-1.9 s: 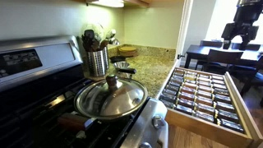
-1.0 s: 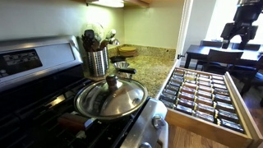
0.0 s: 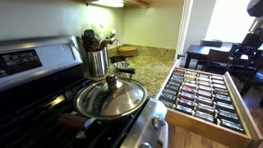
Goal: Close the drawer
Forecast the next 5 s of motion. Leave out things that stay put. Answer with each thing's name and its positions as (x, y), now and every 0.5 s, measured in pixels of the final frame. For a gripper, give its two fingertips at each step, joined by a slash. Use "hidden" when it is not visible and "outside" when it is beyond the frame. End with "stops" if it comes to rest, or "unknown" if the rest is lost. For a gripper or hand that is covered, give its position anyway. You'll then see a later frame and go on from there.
wooden spice drawer: (204, 99) (204, 99) (204, 99) (204, 99) (204, 99) (204, 99) (204, 99) (203, 99) (200, 99) (193, 97) (177, 94)
black robot gripper: (228, 68)/(244, 72) (228, 72)/(244, 76) (227, 75)/(244, 81) (229, 81)/(243, 88) (232, 85)/(242, 94) (237, 87)/(241, 95) (239, 88)/(240, 96) (238, 89)/(239, 98) (235, 90)/(238, 98) (225, 87)/(229, 95) (202, 79)/(204, 84)

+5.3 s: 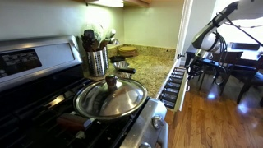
wooden spice drawer: (166, 92) (160, 90) (160, 90) (160, 90) (160, 90) (160, 90) (160, 90) (158, 90) (156, 89) stops
black robot gripper: (188, 76)/(189, 80) (189, 74)/(189, 78) (193, 76)/(193, 80) (191, 77)/(194, 81) (188, 79)/(194, 82) (184, 80)/(190, 83) (180, 82)/(184, 84) (176, 84)/(179, 85) (176, 84)/(179, 86) (181, 82)/(187, 86) (186, 81)/(194, 86)

